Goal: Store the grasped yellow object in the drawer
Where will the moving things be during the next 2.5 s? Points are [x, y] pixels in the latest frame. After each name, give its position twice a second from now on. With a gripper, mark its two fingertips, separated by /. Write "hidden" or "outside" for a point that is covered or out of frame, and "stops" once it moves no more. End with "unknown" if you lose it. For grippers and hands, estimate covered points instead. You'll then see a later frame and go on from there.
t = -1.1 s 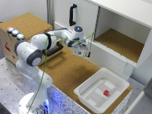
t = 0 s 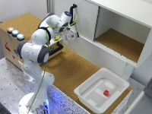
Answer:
small yellow object: [57, 38] [48, 40] hidden hidden hidden hidden
gripper: [59, 37]/[57, 38] [49, 38]/[47, 39] [45, 42]/[43, 43] [45, 42]/[43, 43] [46, 39]/[41, 42] [47, 39]/[41, 42]

